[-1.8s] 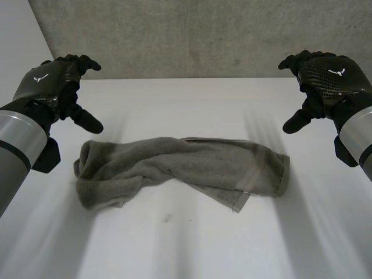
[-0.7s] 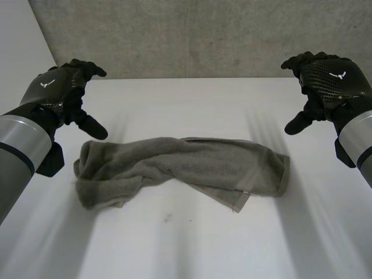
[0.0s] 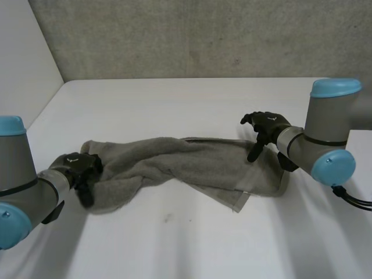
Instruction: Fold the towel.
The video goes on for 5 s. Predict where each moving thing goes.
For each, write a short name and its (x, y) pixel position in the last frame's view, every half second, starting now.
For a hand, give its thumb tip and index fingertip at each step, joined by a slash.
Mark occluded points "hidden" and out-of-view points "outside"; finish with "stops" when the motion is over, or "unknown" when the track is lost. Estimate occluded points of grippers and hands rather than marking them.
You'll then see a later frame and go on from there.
grey towel: (183, 168) (183, 167) (174, 161) (160, 170) (152, 173) (170, 174) (184, 171) (200, 139) (190, 147) (174, 139) (145, 38)
left hand: (88, 204)/(101, 169) (88, 187)/(99, 169) (97, 193)/(107, 173) (113, 221)/(127, 201) (118, 137)/(131, 102) (123, 169)/(142, 150) (147, 161)/(160, 147) (123, 88)/(131, 73) (145, 105)/(161, 72) (157, 113)/(175, 75) (90, 12)/(98, 0)
right hand: (251, 159)/(242, 123) (250, 148)/(245, 138) (248, 159)/(240, 148) (248, 188)/(237, 177) (263, 131)/(254, 124) (259, 126)/(251, 118) (260, 102)/(250, 95) (272, 35)/(264, 27) (250, 49)/(241, 39) (236, 71)/(226, 59) (262, 15)/(253, 0)

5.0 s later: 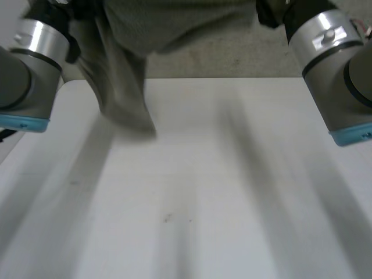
grey towel: (145, 38) (164, 160) (167, 162) (170, 163) (170, 163) (170, 163) (170, 163) (170, 163) (172, 163) (182, 158) (191, 158)
left hand: (90, 12)/(98, 0) (161, 177)/(171, 159) (123, 182)/(134, 158) (93, 186)/(105, 157) (96, 186)/(109, 160) (96, 186)/(109, 166) (93, 175)/(103, 167) (96, 185)/(110, 160) (100, 175)/(111, 159) (86, 153)/(95, 143) (70, 122)/(78, 111)
right hand: (262, 15)/(253, 0) (226, 161)/(213, 146) (246, 160)/(236, 149) (261, 160)/(254, 151) (260, 162)/(253, 153) (260, 165)/(253, 156) (260, 166)/(253, 157) (260, 166)/(253, 158) (260, 167)/(253, 158) (278, 147)/(271, 137) (304, 119)/(295, 109)

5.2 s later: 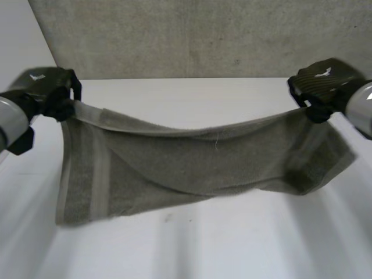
grey towel: (191, 161) (186, 38) (188, 110) (189, 139) (189, 137) (188, 134) (196, 155) (201, 166) (199, 155) (199, 154) (221, 157)
left hand: (70, 112)/(77, 101) outside (83, 146)/(90, 137) (79, 144)/(85, 135) (76, 141)/(81, 132) (76, 141)/(81, 132) (70, 186)/(79, 174) (78, 158)/(85, 148) (94, 137)/(102, 114) (95, 138)/(106, 91) (98, 147)/(110, 100)
right hand: (309, 113)/(301, 105) outside (277, 173)/(267, 149) (283, 176)/(275, 153) (283, 178)/(280, 160) (287, 156)/(284, 147) (336, 171)/(323, 162) (305, 147)/(292, 137) (284, 127)/(277, 117) (307, 159)/(291, 121) (340, 160)/(328, 137)

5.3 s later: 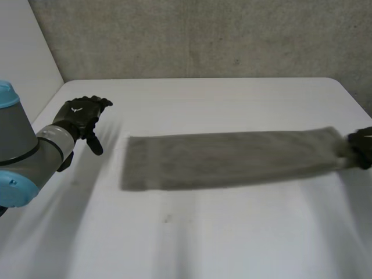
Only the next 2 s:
grey towel: (234, 159) (228, 161) (224, 164) (217, 167) (196, 167)
left hand: (99, 153)/(112, 105) (99, 155)/(112, 104) (130, 163)/(145, 112) (163, 171)/(180, 119) (134, 158)/(144, 104)
right hand: (359, 161)/(350, 146) (233, 173)/(222, 157) (227, 179)/(215, 161) (263, 184)/(251, 164) (171, 195)/(156, 171)

